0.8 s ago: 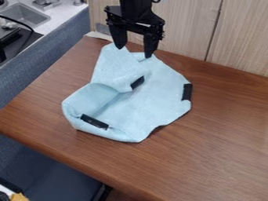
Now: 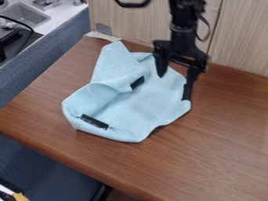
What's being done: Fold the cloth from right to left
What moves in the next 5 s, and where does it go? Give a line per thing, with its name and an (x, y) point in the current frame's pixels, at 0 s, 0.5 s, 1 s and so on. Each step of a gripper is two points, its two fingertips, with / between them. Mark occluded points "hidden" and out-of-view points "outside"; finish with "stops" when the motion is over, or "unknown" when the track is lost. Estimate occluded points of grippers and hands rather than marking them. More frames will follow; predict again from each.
light blue cloth: (128, 97) (128, 97) (127, 97) (126, 97) (125, 97) (118, 97) (114, 100) (108, 102) stops
black robot gripper: (161, 77)/(188, 87) (168, 85)/(188, 93) (175, 93)/(187, 98) (181, 100)/(186, 103) (178, 99)/(183, 102) (157, 77)/(162, 79) (119, 80)/(124, 82) (100, 97)/(106, 99) (93, 101)/(106, 105) (84, 85)/(107, 96) (76, 67)/(103, 79)

